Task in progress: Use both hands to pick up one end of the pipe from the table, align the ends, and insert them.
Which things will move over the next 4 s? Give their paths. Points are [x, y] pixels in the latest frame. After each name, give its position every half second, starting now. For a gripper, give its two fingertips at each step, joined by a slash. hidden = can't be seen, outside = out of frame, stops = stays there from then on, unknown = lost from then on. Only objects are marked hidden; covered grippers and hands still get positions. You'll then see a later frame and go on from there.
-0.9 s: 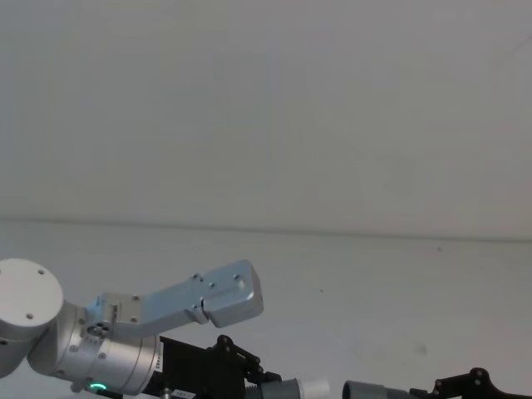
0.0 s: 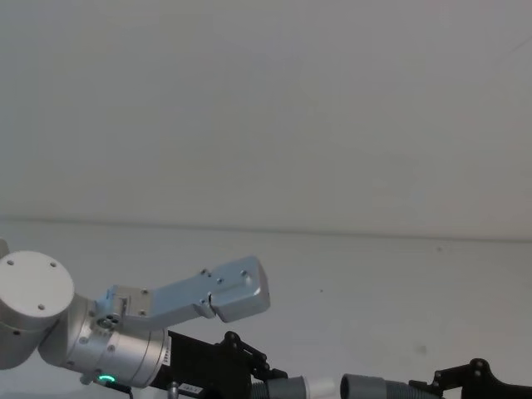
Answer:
robot's right gripper: outside/[408, 391] outside/[404, 394] outside/[403, 390] [402, 397]/[403, 383] outside/[402, 384] outside/[402, 387] outside/[400, 386] [398, 397]/[398, 383] [396, 397]/[396, 381]

